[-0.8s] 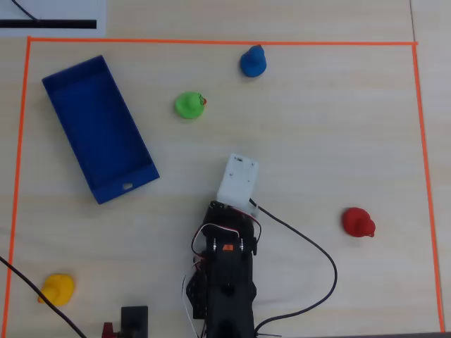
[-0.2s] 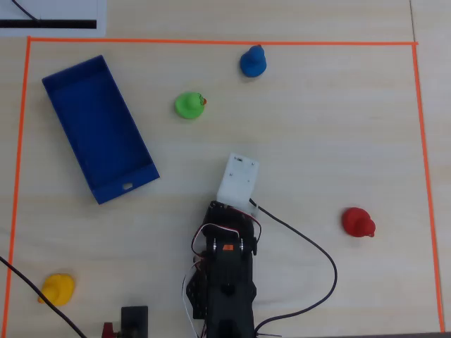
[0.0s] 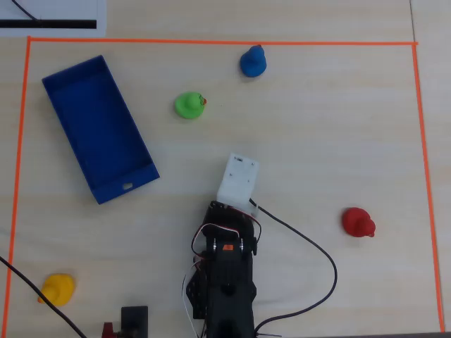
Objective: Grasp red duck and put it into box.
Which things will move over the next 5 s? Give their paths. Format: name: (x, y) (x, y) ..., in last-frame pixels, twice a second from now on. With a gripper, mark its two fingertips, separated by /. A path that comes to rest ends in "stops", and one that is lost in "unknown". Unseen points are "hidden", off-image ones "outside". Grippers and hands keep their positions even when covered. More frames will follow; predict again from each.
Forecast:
gripper: (226, 208)/(222, 207) (226, 208)/(222, 207) (225, 208)/(221, 207) (229, 207)/(227, 206) (297, 168)/(277, 153) (394, 196)/(373, 174) (406, 231)/(386, 205) (410, 238)/(391, 211) (374, 233)/(356, 208) (377, 230)/(359, 206) (379, 230)/(362, 206)

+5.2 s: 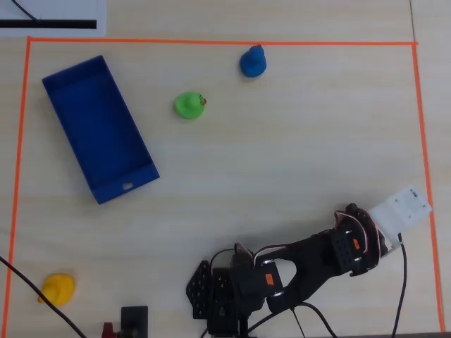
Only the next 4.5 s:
red rubber duck: hidden (358, 222) (357, 223) (339, 176) (228, 146) (118, 129) (113, 141) (120, 145) (115, 146) (113, 146)
gripper: (375, 233)/(357, 209) (373, 234)/(354, 211) (369, 233)/(365, 228) (361, 200)/(358, 195) (202, 138)/(198, 133) (130, 129)/(124, 125) (129, 141)/(110, 132) (194, 142)/(192, 141) (222, 192)/(222, 192) (219, 208)/(219, 208)

